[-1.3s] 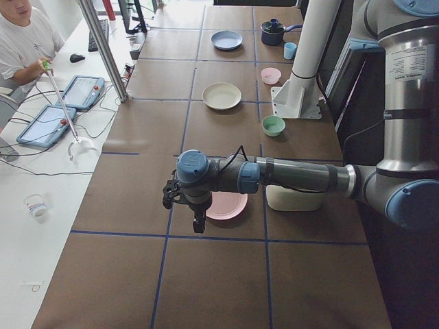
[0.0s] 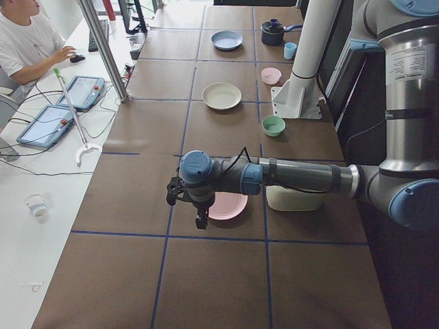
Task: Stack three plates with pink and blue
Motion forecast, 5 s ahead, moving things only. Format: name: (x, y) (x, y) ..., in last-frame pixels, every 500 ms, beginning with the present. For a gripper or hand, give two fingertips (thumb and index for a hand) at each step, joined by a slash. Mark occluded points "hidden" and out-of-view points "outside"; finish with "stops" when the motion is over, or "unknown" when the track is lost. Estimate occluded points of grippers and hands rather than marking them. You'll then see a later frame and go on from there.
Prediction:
pink plate: (225, 203) (225, 198) (225, 194) (224, 189) (215, 164) (205, 136) (206, 112) (214, 90) (217, 91) (221, 94) (222, 95)
hand on the left: (71, 57)/(75, 49) (74, 59)/(79, 52) (77, 60)/(83, 55) (79, 62)/(86, 58) (80, 62)/(86, 58) (80, 62)/(86, 58) (67, 46)/(74, 44) (48, 21)/(53, 21) (34, 17)/(39, 13) (21, 16)/(24, 7) (18, 14)/(20, 5)
robot's left gripper: (205, 224)/(209, 200) (208, 227)/(210, 204) (214, 230)/(215, 209) (218, 225)/(219, 209) (217, 215)/(217, 214) (201, 166)/(201, 165) (200, 124)/(200, 123) (211, 108)/(211, 107) (218, 104)/(218, 102) (218, 105)/(218, 90) (214, 108)/(214, 92)
robot's right gripper: (225, 3)/outside (225, 3)/outside (225, 3)/outside (225, 5)/outside (225, 6)/(223, 0) (225, 6)/(223, 1) (225, 6)/(223, 2) (225, 7)/(223, 2) (225, 7)/(223, 3) (225, 11)/(222, 7) (222, 22)/(222, 18)

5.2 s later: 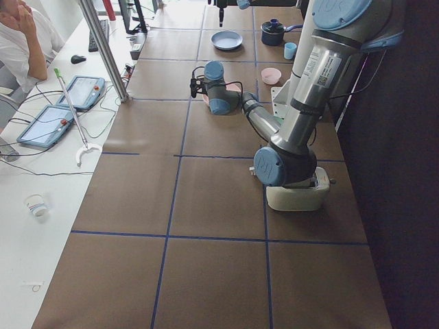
blue plate: (226, 40) (225, 40) (223, 41) (221, 54) (219, 71) (219, 83) (221, 89) (222, 94) stops
hand on the left: (19, 14)/(21, 5) (20, 14)/(22, 6) (22, 15)/(24, 7) (25, 16)/(27, 10) (27, 17)/(32, 14) (28, 18)/(33, 16) (25, 19)/(30, 16) (23, 20)/(28, 16) (22, 20)/(26, 15) (19, 21)/(23, 14) (14, 21)/(19, 12)
robot's left gripper: (213, 109)/(213, 93) (213, 109)/(212, 92) (213, 108)/(212, 92) (212, 106)/(212, 90) (212, 106)/(212, 89) (212, 106)/(212, 89) (211, 106)/(211, 90) (201, 118)/(201, 102) (192, 147)/(196, 131) (188, 189)/(197, 171) (194, 229)/(204, 207)
robot's right gripper: (223, 28)/(223, 23) (225, 33)/(225, 29) (225, 34)/(226, 33) (219, 37)/(219, 37) (217, 59)/(217, 59) (225, 75)/(225, 75) (228, 79)/(228, 78) (214, 62)/(218, 59) (211, 36)/(212, 30) (218, 15)/(216, 9) (222, 6)/outside

